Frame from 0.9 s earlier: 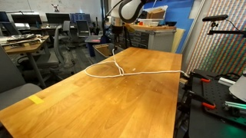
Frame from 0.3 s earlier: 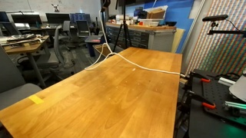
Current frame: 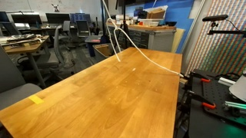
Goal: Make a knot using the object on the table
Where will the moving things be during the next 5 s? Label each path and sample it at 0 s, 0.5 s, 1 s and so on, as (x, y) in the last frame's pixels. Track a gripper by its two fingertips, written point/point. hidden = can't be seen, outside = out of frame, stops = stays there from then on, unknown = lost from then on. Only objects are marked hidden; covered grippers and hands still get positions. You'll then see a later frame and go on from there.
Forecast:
white cable: (127, 39) (97, 26) (92, 25) (97, 26) (103, 26) (109, 27) (125, 36) (135, 47) (138, 52) (139, 55) (139, 57)
gripper: outside outside outside outside outside outside outside (146, 11)/(146, 11) (157, 24)/(157, 25) (161, 37)/(162, 38) (167, 43)/(169, 46)

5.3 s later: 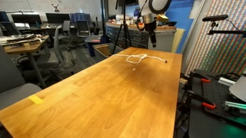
white cable: (140, 58) (140, 58) (140, 58) (140, 58) (140, 58) (140, 58) (140, 58) (139, 58) (136, 58) (131, 58) (129, 58)
gripper: (153, 42)/(155, 47) (146, 42)/(147, 46) (147, 40)/(146, 43) (137, 47)/(136, 52) (131, 44)/(129, 49) (130, 48)/(127, 54) (129, 53)/(127, 57) (127, 56)/(127, 57) (127, 56)/(127, 57) (118, 38)/(118, 39) (112, 16)/(112, 16)

